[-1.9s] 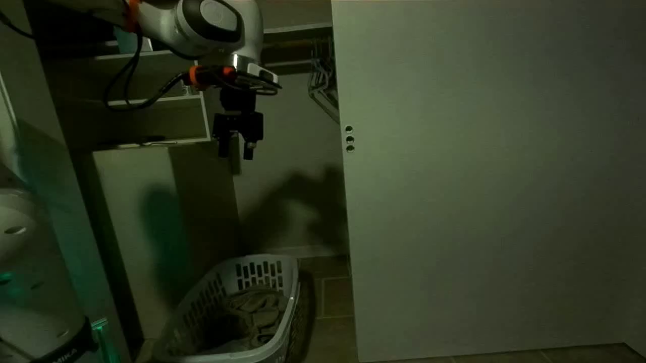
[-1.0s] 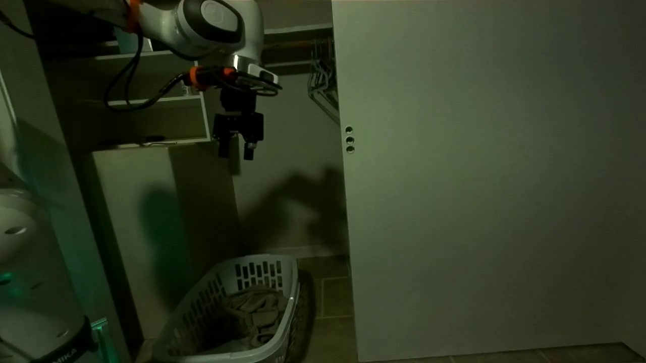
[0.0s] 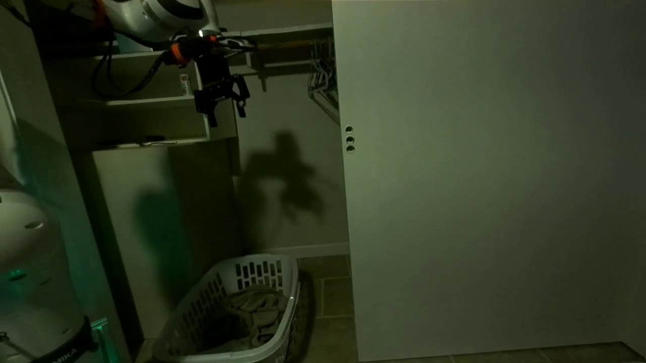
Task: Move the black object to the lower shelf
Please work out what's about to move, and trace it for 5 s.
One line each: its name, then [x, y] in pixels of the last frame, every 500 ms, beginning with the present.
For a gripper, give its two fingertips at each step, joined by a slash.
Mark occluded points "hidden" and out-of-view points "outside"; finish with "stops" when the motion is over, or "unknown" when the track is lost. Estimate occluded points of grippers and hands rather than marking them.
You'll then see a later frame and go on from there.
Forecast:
gripper: [243, 116]/[217, 126] [236, 95]/[211, 108] [238, 93]/[213, 106] [236, 90]/[212, 103] [217, 77]/[195, 90] [208, 79]/[185, 88] [189, 85]/[163, 88] [188, 85]/[162, 89] [153, 77]/[125, 77] [164, 82]/[138, 83] [169, 85]/[144, 86]

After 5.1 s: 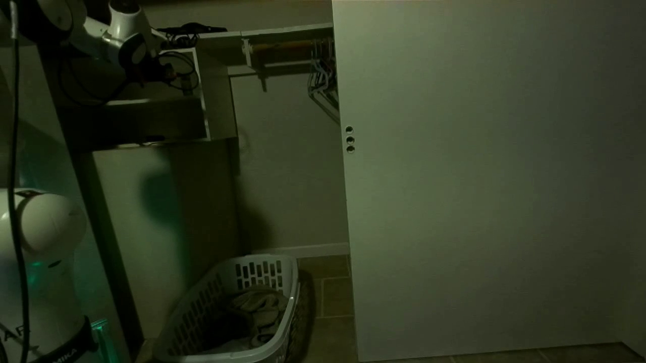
gripper: [169, 84]/[144, 85] [168, 79]/[143, 80] [169, 76]/[144, 76] [179, 74]/[155, 74] [186, 73]/[163, 73] [189, 75]/[167, 76] [190, 76]/[172, 77] [192, 76]/[173, 76] [191, 75]/[178, 75] [189, 79]/[168, 80] [185, 80]/[173, 80]

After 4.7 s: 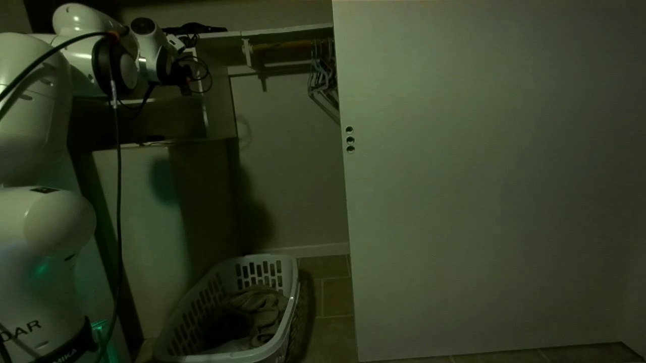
small black bottle: [185, 84] [182, 84] [181, 82] [177, 78] [173, 78] [169, 81] [164, 84] [161, 92] [161, 102] [164, 110] [171, 113]
gripper: [187, 80]/[169, 80] [185, 80]/[175, 80] [185, 79]/[175, 79] [179, 69]/[170, 70] [175, 72]/[165, 73] [171, 73]/[161, 74] [166, 76]/[156, 77] [162, 84]/[152, 85] [162, 99]/[151, 99] [168, 104]/[157, 105] [175, 109]/[165, 111]

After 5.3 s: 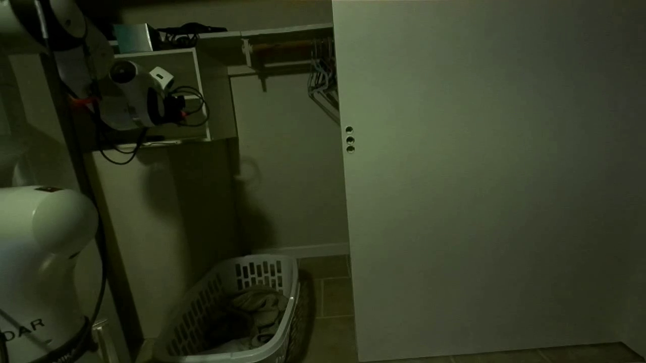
gripper: [180, 109]/[170, 110] [182, 115]/[172, 116] [195, 114]/[186, 115] [193, 116]/[183, 117] [195, 119]/[186, 119] [197, 121]/[187, 121] [199, 121]/[189, 121] [198, 123]/[189, 122] [200, 121]/[183, 121] [202, 119]/[180, 119] [200, 114]/[179, 114]

